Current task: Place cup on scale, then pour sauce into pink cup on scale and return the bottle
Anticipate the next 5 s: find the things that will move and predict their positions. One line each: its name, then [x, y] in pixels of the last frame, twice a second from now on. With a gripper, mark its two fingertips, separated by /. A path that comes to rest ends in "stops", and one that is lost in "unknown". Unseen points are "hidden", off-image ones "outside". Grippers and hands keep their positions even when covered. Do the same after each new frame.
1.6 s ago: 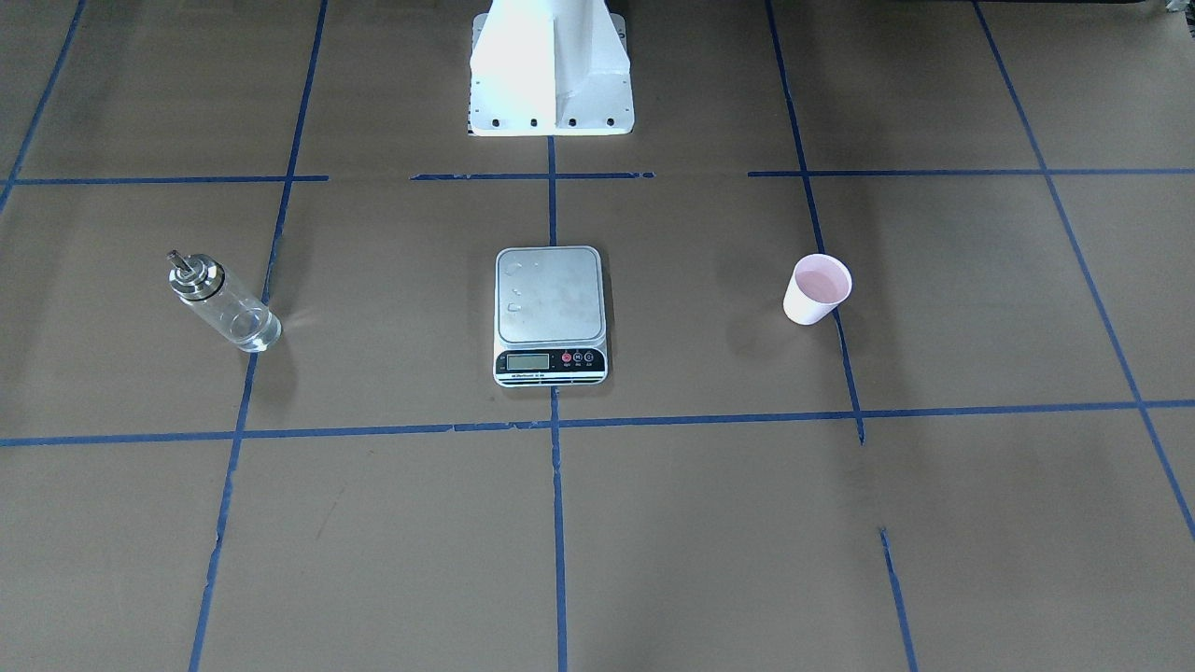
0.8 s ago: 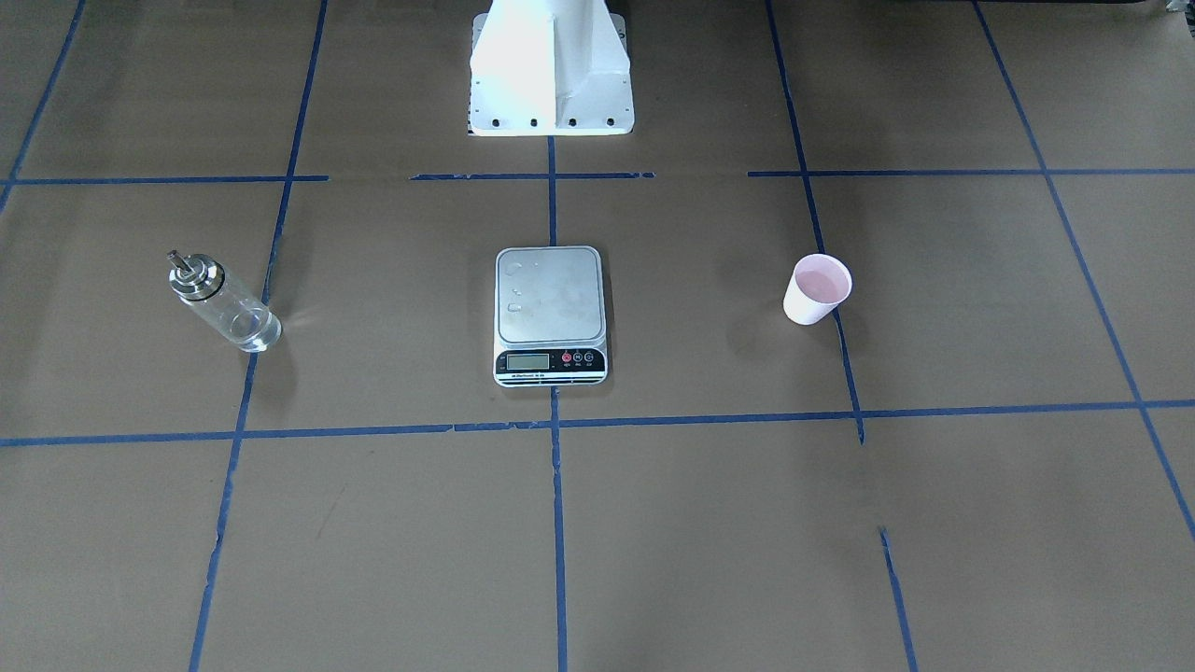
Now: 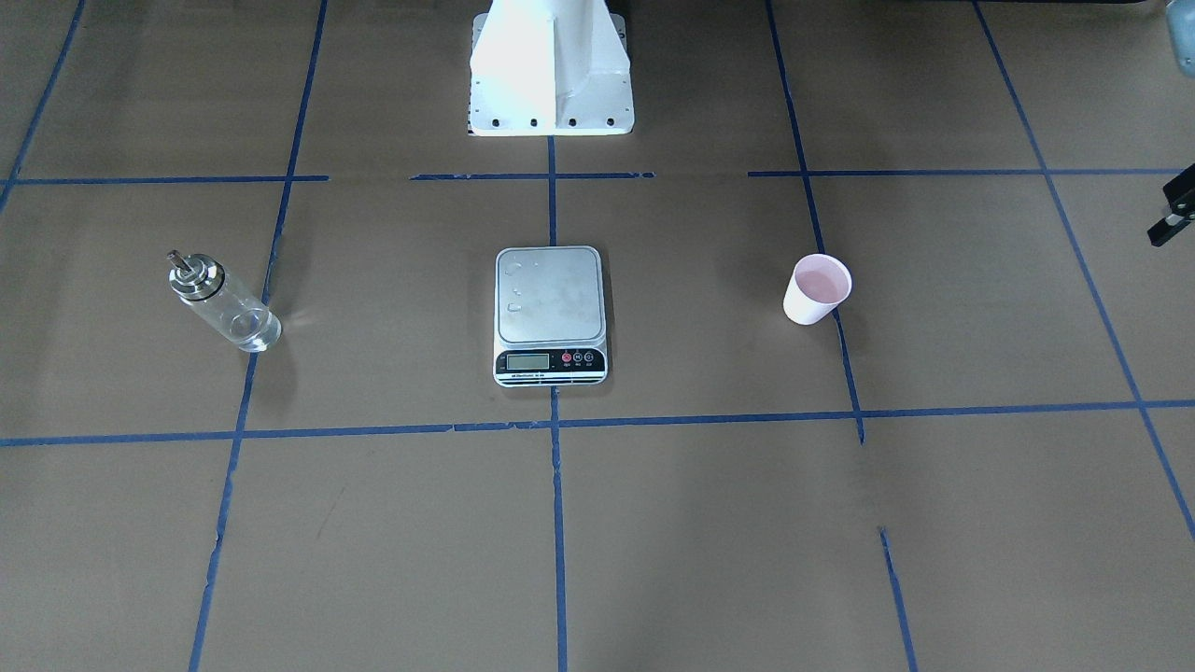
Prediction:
pink cup: [816, 289] [816, 289] [816, 289] [816, 289] [816, 289] [816, 289] [789, 274] [756, 256] [709, 250] [639, 264] [568, 279]
robot's left gripper: outside/[1149, 243] [1056, 242]/[991, 233] [925, 258]/[865, 266] [885, 261]/[829, 273] [881, 268]/[825, 280] [871, 268]/[822, 278] [843, 274]/[840, 274] [824, 236]/[822, 236] [719, 235]/[717, 235] [614, 244]/[613, 245] [571, 265]/[570, 266]

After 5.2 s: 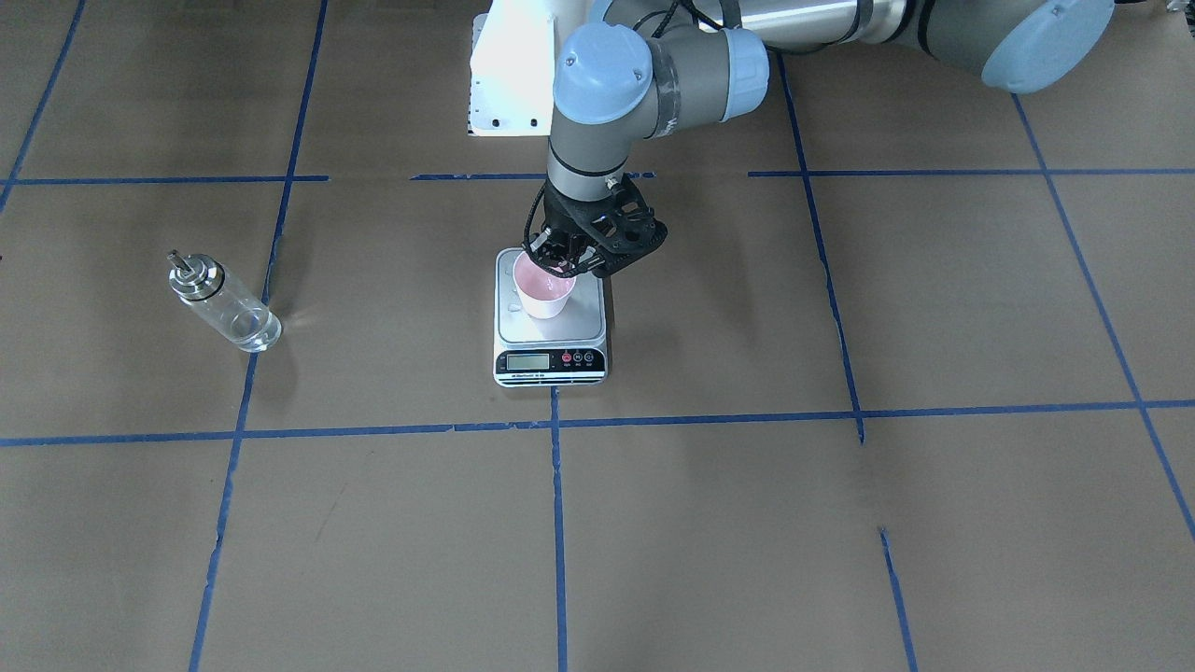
robot's left gripper: [568, 267]/[567, 268] [567, 261]/[565, 263] [603, 220]/[551, 238] [658, 217]/[588, 233] [779, 214]/[702, 216] [915, 233]/[832, 223] [1012, 254]/[924, 235] [1075, 292]/[983, 272] [1082, 334]/[992, 313] [1093, 346]/[1004, 326] [1109, 346]/[1019, 324]
robot's right gripper: outside [56, 244]/outside [127, 212]/[53, 212] [195, 182]/[118, 182] [211, 184]/[133, 186] [214, 202]/[136, 210] [218, 245]/[143, 257] [237, 246]/[163, 258] [248, 262]/[174, 272] [259, 272]/[186, 282] [264, 287]/[191, 295]

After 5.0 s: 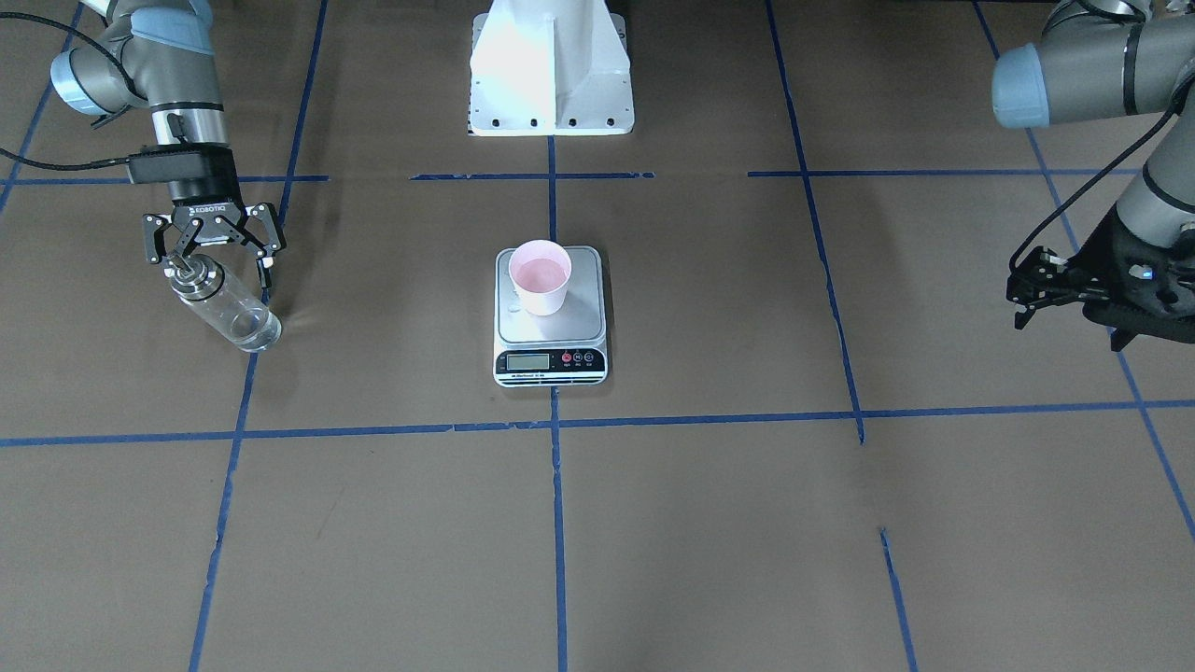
clear glass bottle with metal spout: [226, 304] [226, 304] [226, 304] [226, 304] [222, 302] [220, 300] [234, 290] [249, 281] [287, 279] [327, 278] [349, 283]
robot's left gripper: [1110, 346]/[1020, 324] [1115, 345]/[1025, 324] [1117, 344]/[1027, 322] [1117, 340]/[1026, 318] [1118, 335]/[1026, 312] [1122, 329]/[1029, 306] [1128, 323]/[1034, 301] [1134, 316]/[1040, 295] [1181, 318]/[1084, 295] outside outside
robot's right gripper: [264, 288]/[192, 296] [282, 301]/[211, 309] [279, 305]/[207, 314] [270, 310]/[197, 318] [267, 314]/[197, 321] [251, 314]/[196, 321] [253, 305]/[193, 312] [284, 299]/[221, 305] [317, 299]/[256, 305] [354, 300]/[298, 299] [386, 293]/[338, 284]

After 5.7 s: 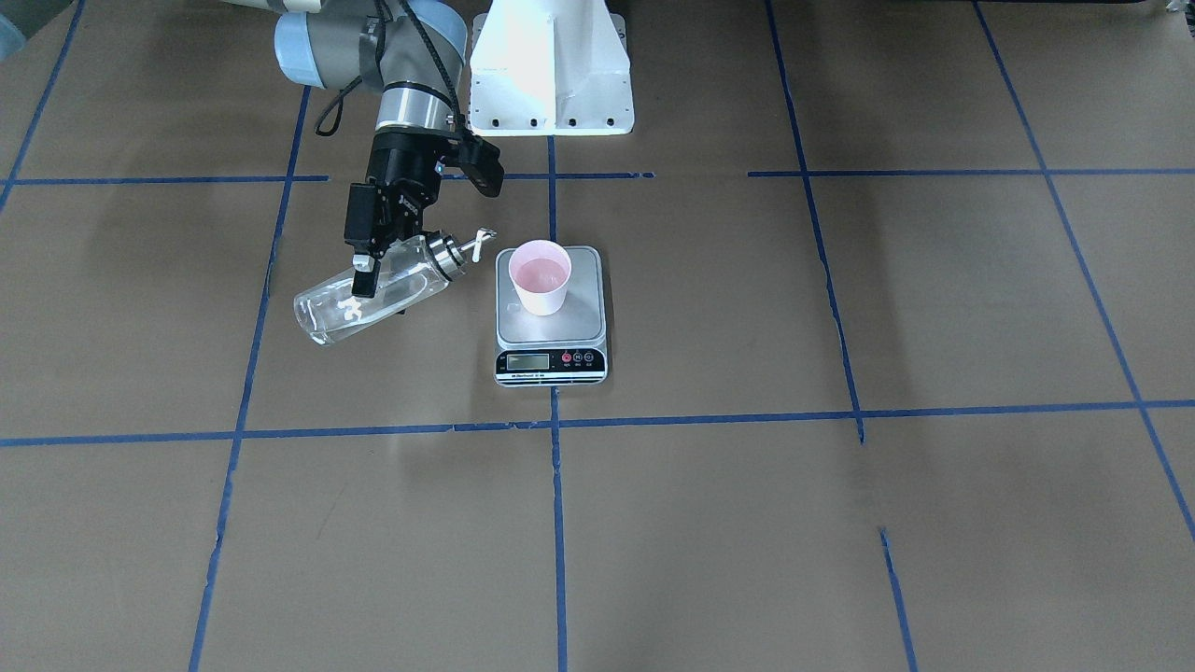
clear glass bottle with metal spout: [381, 289] [388, 285] [396, 281] [403, 276] [407, 275] [407, 274] [407, 274] [408, 272] [409, 271] stops
robot's right gripper: [393, 312]/[365, 297] [400, 317]/[384, 299] [399, 307]/[393, 285] [400, 301]/[403, 277] [402, 299]/[407, 275] [402, 299]/[407, 275] [403, 298]/[408, 274] [404, 297]/[409, 273] [406, 296]/[410, 272] [411, 294]/[414, 269] [417, 292]/[416, 266]

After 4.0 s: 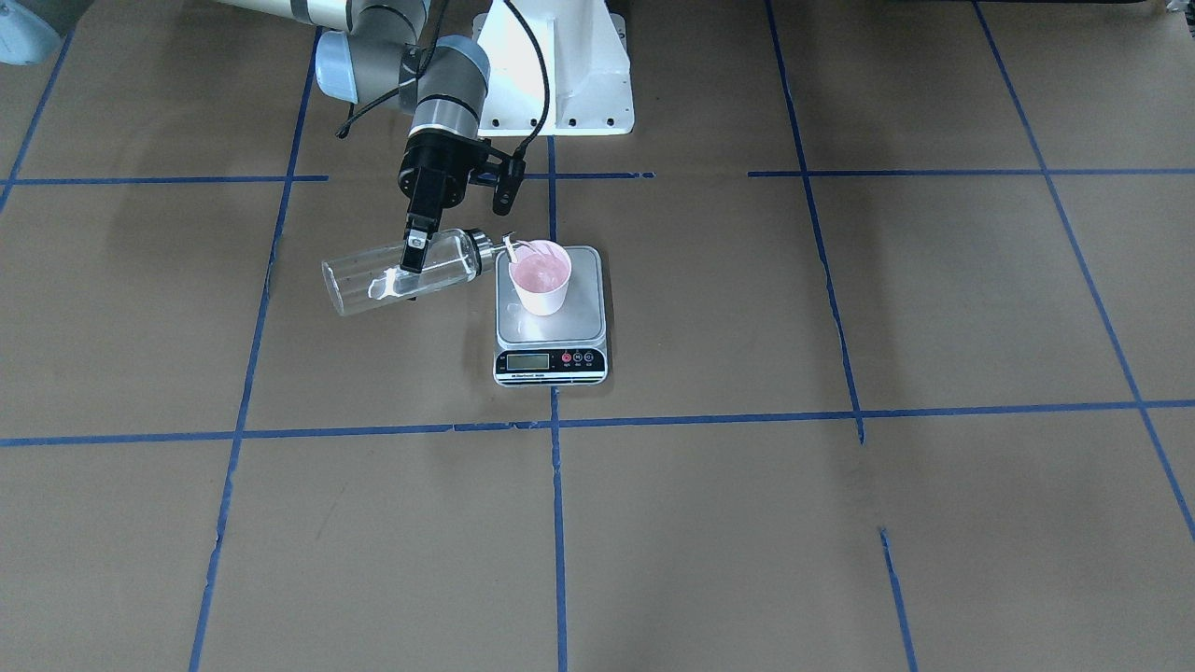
clear glass bottle with metal spout: [409, 271] [413, 269] [416, 267] [420, 265] [408, 269] [392, 273] [334, 275] [282, 278] [256, 284] [230, 291] [227, 295]
robot's right gripper: [406, 296]/[410, 272] [410, 294]/[414, 269] [417, 292]/[416, 266] [423, 292]/[413, 267] [441, 295]/[410, 276] [413, 295]/[364, 284] [335, 298]/[276, 293] [314, 299]/[255, 296] [273, 302]/[217, 301] [256, 312]/[202, 310] [252, 317]/[200, 314]

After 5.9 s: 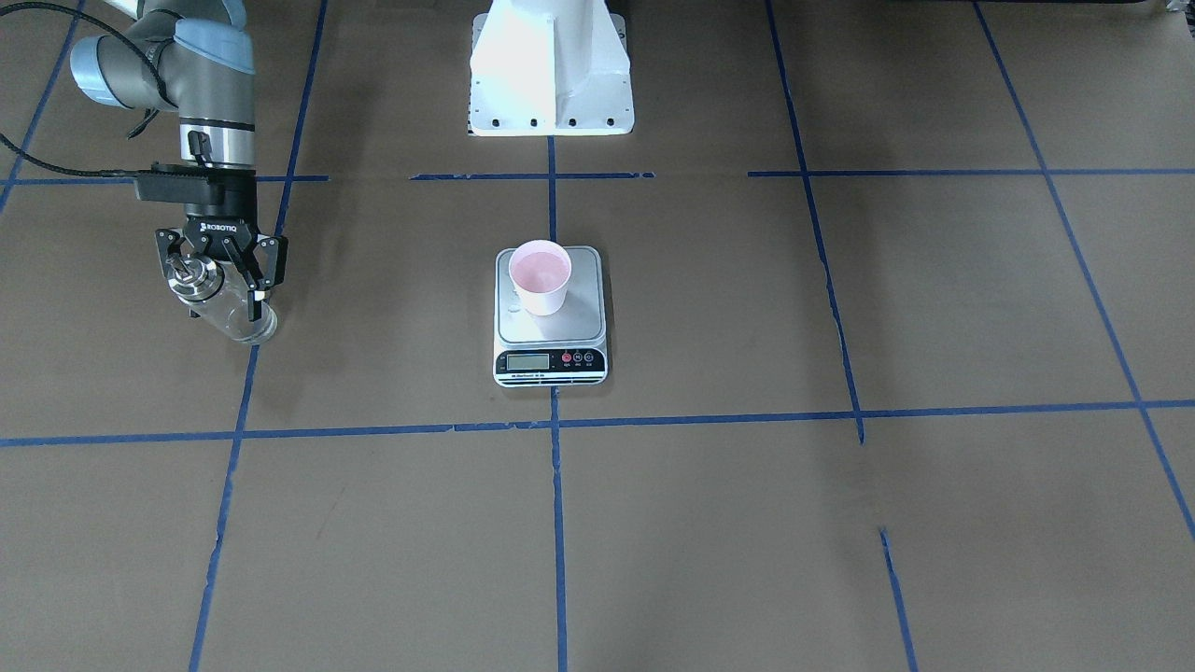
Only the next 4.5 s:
robot's right gripper: [252, 319]/[201, 316] [253, 320]/[202, 317] [256, 321]/[205, 317] [251, 322]/[200, 318] [248, 322]/[197, 318] [248, 322]/[197, 318] [250, 322]/[199, 318] [261, 317]/[189, 311] [259, 316]/[187, 311] [245, 311]/[173, 304]

